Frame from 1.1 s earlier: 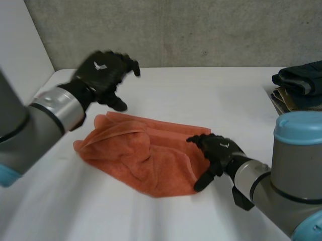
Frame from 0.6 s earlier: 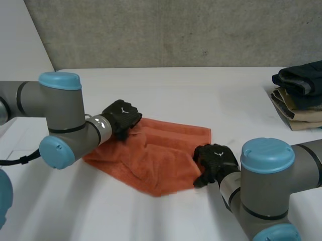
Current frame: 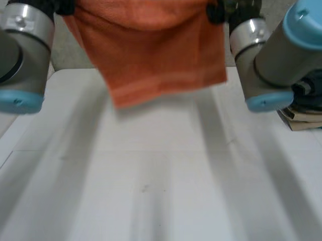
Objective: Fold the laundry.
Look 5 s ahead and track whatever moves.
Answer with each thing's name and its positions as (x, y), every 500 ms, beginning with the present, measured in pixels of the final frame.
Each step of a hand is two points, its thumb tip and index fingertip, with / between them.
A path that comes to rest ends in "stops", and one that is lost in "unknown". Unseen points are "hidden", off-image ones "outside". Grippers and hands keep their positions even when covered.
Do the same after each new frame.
orange towel: (148, 43) (151, 142) (146, 141) (153, 82) (152, 101) (147, 117) (147, 120) (162, 85) (172, 37) (168, 74) (165, 110)
left robot hand: (69, 11)/(73, 0) (123, 179)/(134, 140) (137, 135)/(145, 114) (107, 32)/(111, 18) (101, 109)/(109, 93) (87, 142)/(88, 120) (70, 115)/(77, 97) (75, 95)/(81, 81) outside outside (67, 90)/(67, 77)
right robot hand: (213, 20)/(209, 8) (197, 124)/(190, 110) (184, 96)/(174, 81) (212, 52)/(205, 34) (202, 100)/(191, 84) (207, 137)/(196, 119) (224, 115)/(212, 99) (236, 108)/(223, 96) outside outside (230, 150)/(226, 125)

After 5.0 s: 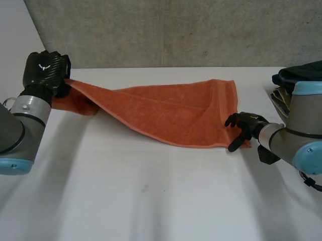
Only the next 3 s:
orange towel: (165, 110) (165, 110) (161, 107) (162, 115) (169, 132) (163, 120) (159, 111)
left robot hand: (67, 90)/(67, 77) (70, 89)/(69, 77) (68, 89)/(68, 78) (66, 96)/(69, 84) (62, 106)/(71, 93) (68, 120)/(76, 105) (72, 130)/(79, 115)
right robot hand: (230, 150)/(226, 125) (233, 148)/(228, 126) (237, 132)/(232, 116) (253, 119)/(245, 108) (277, 114)/(265, 104) (260, 119)/(250, 107) (247, 123)/(237, 109)

